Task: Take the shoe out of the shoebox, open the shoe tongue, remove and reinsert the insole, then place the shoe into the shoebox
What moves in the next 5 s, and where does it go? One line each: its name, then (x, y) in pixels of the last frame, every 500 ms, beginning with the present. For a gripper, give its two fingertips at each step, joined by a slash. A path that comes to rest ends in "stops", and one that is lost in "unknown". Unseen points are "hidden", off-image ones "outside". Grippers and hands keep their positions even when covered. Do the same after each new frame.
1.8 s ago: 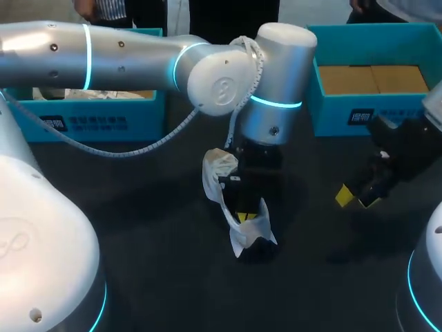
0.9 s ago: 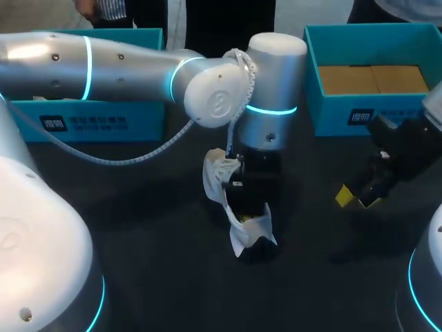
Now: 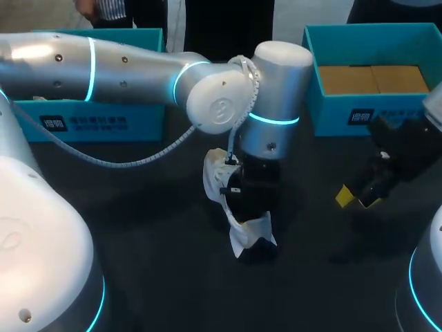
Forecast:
robot's left gripper: (245, 231)/(245, 231) (247, 230)/(246, 230) (249, 223)/(248, 223) (252, 234)/(251, 234) (254, 234)/(254, 234) (251, 218)/(251, 218) (252, 210)/(242, 212) (249, 202)/(233, 207) (250, 202)/(235, 207) (255, 203)/(234, 209) (256, 198)/(227, 208)

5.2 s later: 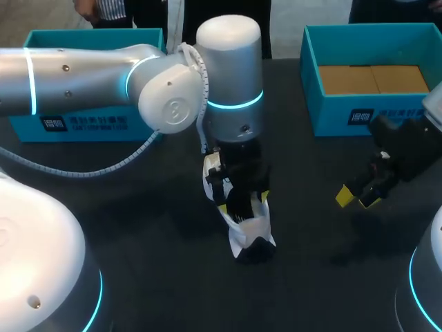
robot's left gripper: (258, 200)/(227, 210) (257, 201)/(225, 211) (255, 195)/(223, 206) (253, 188)/(223, 198) (255, 185)/(222, 196) (254, 177)/(221, 189) (246, 164)/(220, 175) (238, 168)/(224, 174) (239, 170)/(226, 175) (243, 186)/(233, 190) (245, 185)/(234, 189)

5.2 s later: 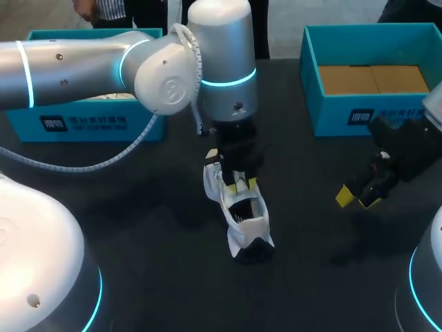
white sneaker: (238, 205) (238, 205) (238, 205) (238, 205) (238, 205) (238, 205) (238, 205) (238, 205) (239, 204) (240, 196) (243, 177)
robot's left gripper: (247, 187)/(236, 191) (249, 184)/(231, 193) (255, 190)/(225, 213) (253, 186)/(228, 213) (250, 198)/(244, 231) (250, 210)/(253, 243) (253, 219)/(260, 252) (254, 229)/(261, 258) (254, 236)/(258, 251) (254, 237)/(256, 242) (245, 220)/(246, 225)

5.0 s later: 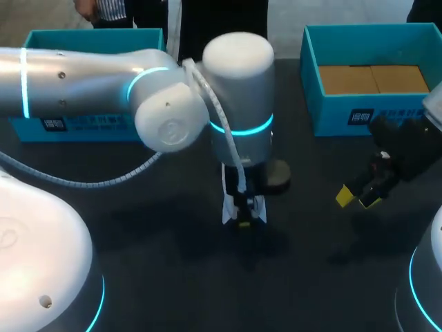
white sneaker: (243, 177) (227, 144) (198, 105) (168, 77) (150, 63) (129, 49) (111, 36) (104, 28) (98, 26) (92, 26) (86, 26)
robot's left gripper: (245, 220)/(246, 225) (223, 185)/(222, 189) (194, 145)/(193, 149) (152, 109)/(151, 112) (149, 106)/(148, 109) (125, 83)/(124, 87) (93, 62)/(91, 65) (73, 52)/(69, 54) (50, 42)/(45, 44) (31, 43)/(26, 45) (30, 42)/(25, 43)

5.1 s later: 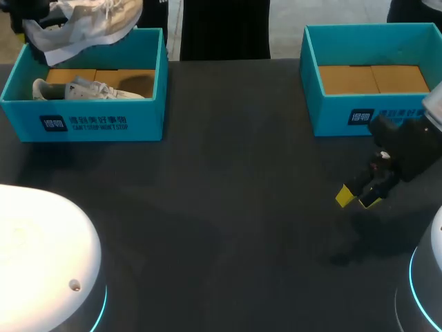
white sneaker: (84, 26) (80, 31) (75, 36) (78, 38) (83, 40) (89, 44) (94, 55) (96, 61) (99, 65) (101, 68) (101, 68)
robot's left gripper: (29, 39)/(23, 40) (15, 34)/(9, 33) (17, 38)/(11, 37) (23, 41)/(18, 40) (26, 34)/(20, 33) (35, 40)/(30, 39) (42, 51)/(37, 50) (45, 57)/(40, 56) (48, 62)/(43, 61) (52, 66)/(47, 65) (54, 67)/(49, 66)

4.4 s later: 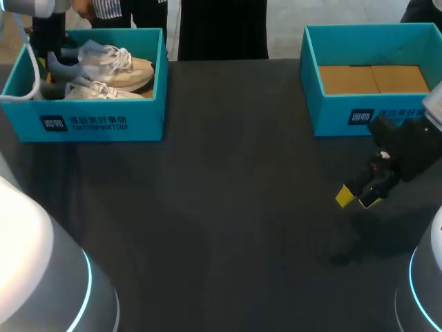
robot's left gripper: (51, 66)/(47, 65) (53, 67)/(48, 66) (62, 66)/(45, 64) (67, 60)/(40, 57) (64, 44)/(34, 44) (57, 41)/(24, 42) (51, 55)/(17, 55) (44, 71)/(9, 70) (46, 81)/(11, 80) (50, 83)/(16, 82) (56, 91)/(23, 89)

